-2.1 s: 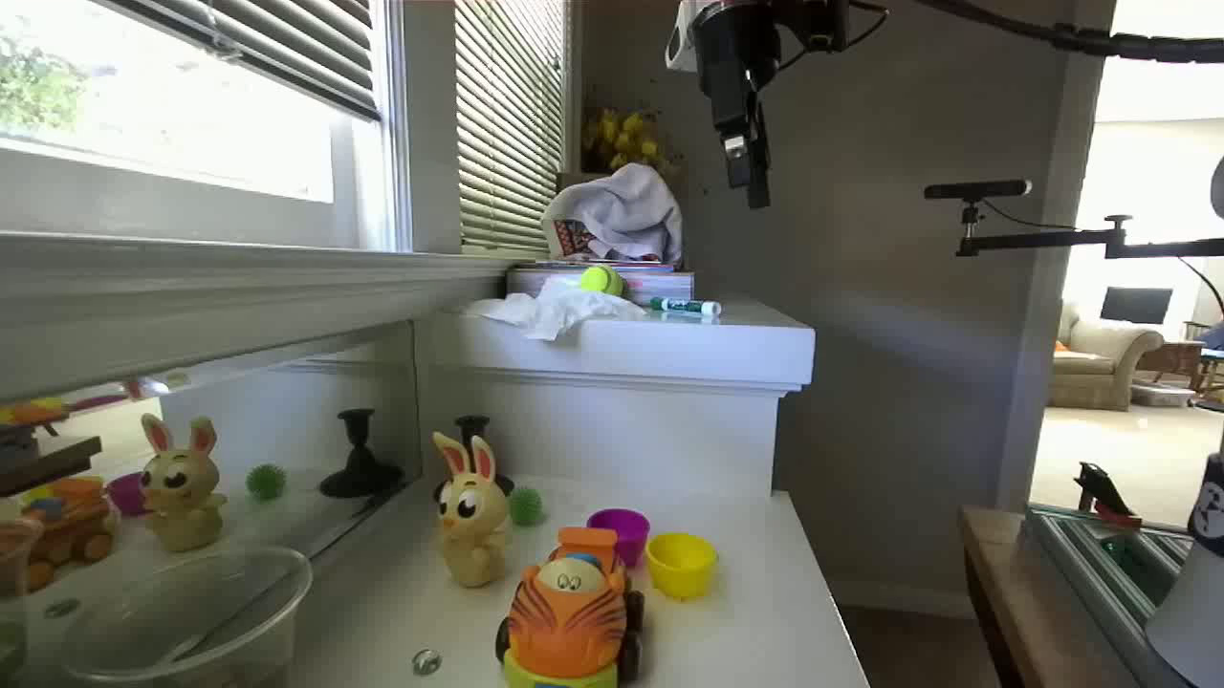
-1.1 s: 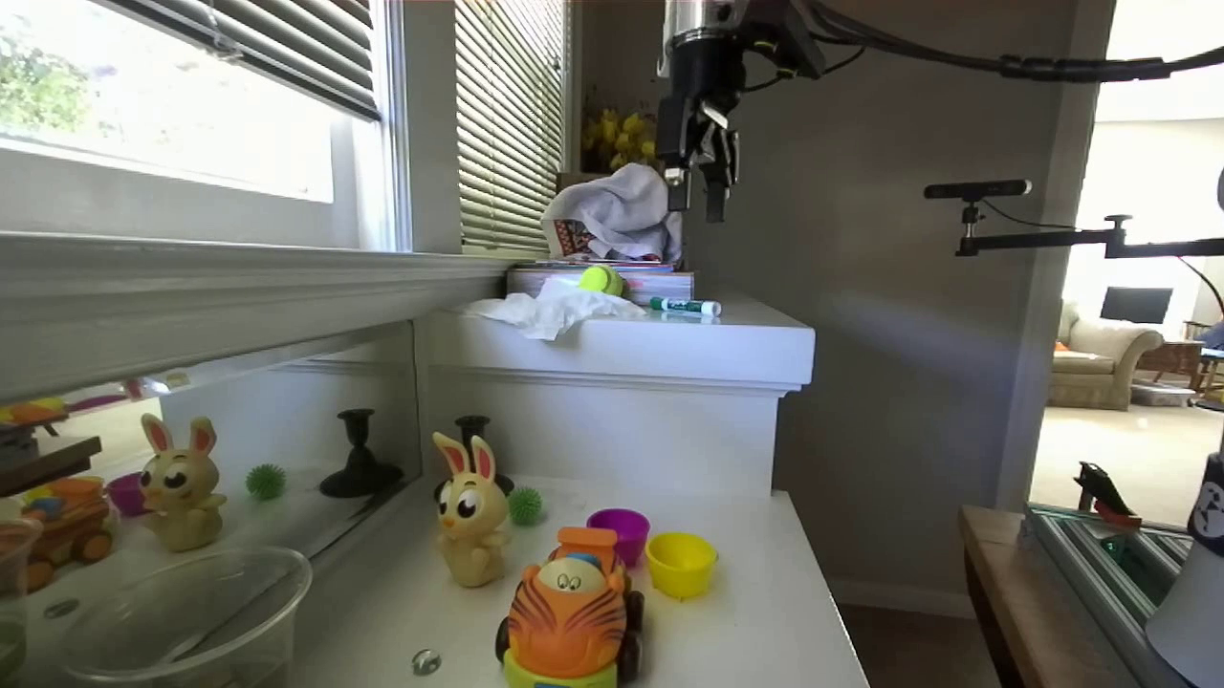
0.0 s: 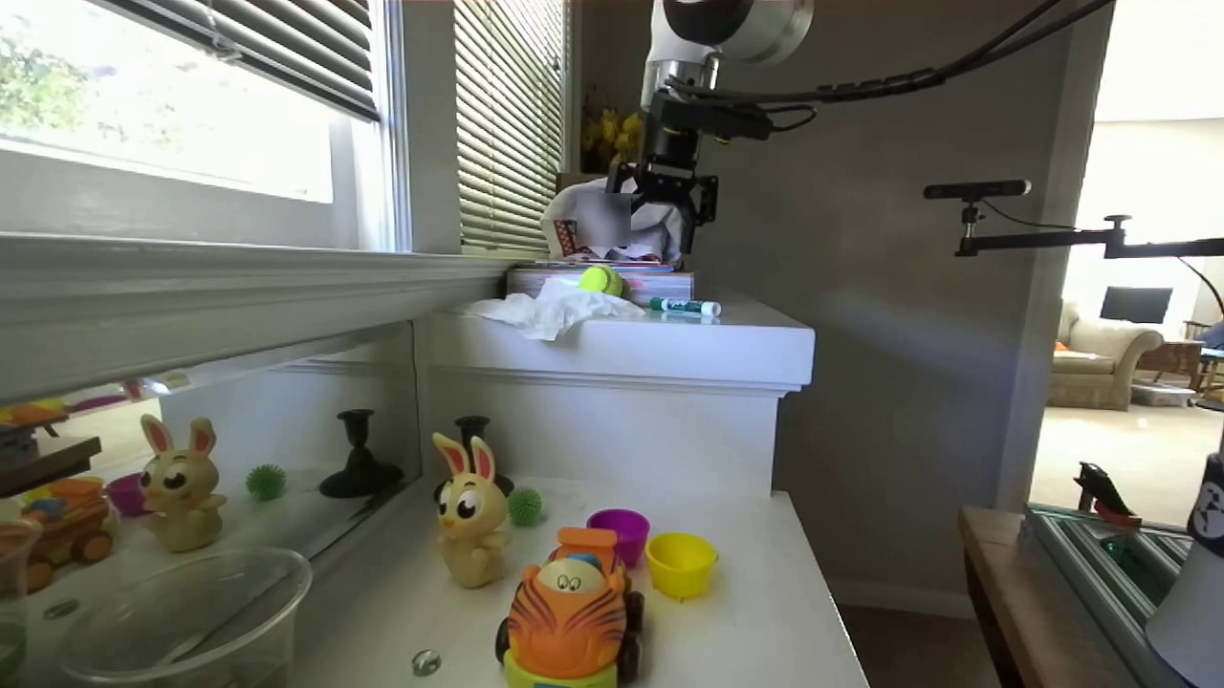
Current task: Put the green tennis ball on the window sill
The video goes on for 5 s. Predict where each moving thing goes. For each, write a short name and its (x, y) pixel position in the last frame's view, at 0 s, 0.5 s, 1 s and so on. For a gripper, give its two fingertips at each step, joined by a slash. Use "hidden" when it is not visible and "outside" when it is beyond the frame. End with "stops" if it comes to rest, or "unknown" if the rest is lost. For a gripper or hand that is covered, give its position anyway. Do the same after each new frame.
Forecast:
green tennis ball: (600, 287) (600, 287) (600, 287) (600, 287) (600, 285) (598, 276) (597, 266) (546, 237) (495, 208) (462, 231) (428, 240)
gripper: (683, 253)/(625, 249) (659, 248)/(602, 242) (658, 260)/(601, 255) (646, 274)/(590, 269) (638, 282)/(583, 278) (623, 289)/(585, 286) (618, 269)/(579, 264) (575, 221)/(533, 207) (518, 222)/(473, 204) (491, 250)/(447, 235) (447, 251)/(403, 239)

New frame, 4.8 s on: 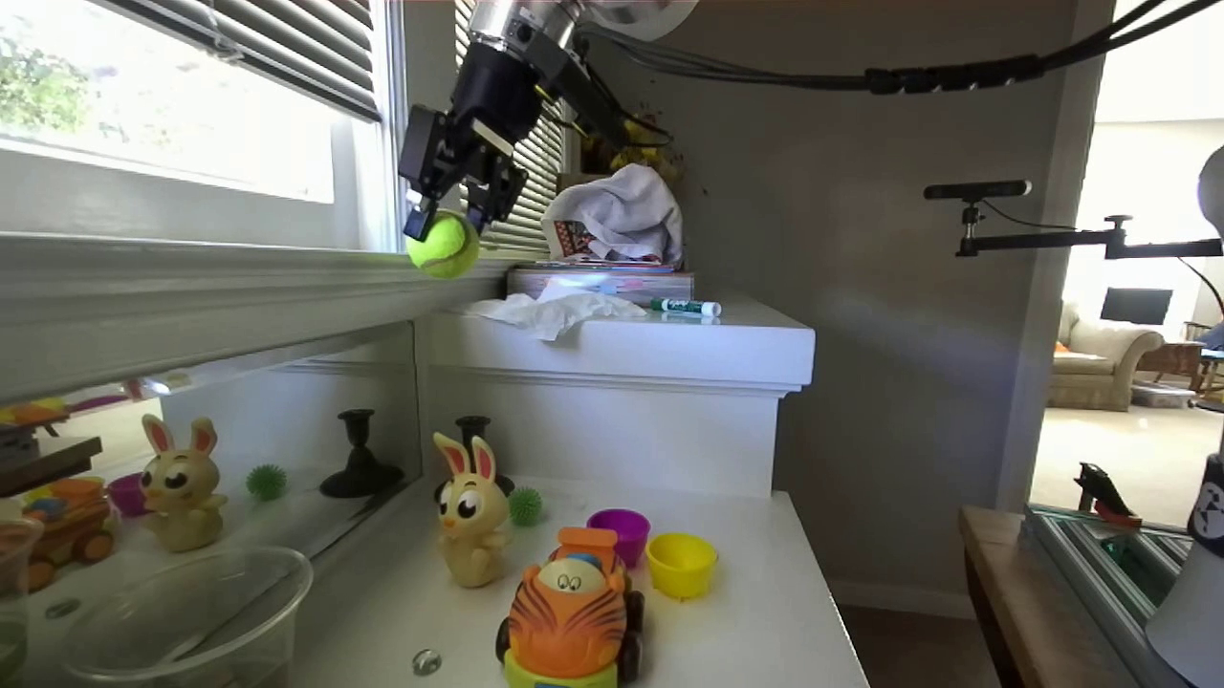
green tennis ball: (442, 245) (410, 232) (388, 220) (369, 219) (348, 218) stops
gripper: (461, 253)/(418, 240) (428, 238)/(382, 225) (407, 226)/(359, 212) (387, 223)/(338, 210) (368, 222)/(317, 209) (368, 225)/(309, 211) (388, 242)/(317, 229) (414, 223)/(350, 213) (466, 170)/(407, 153) (553, 132)/(499, 108) (571, 122)/(520, 96)

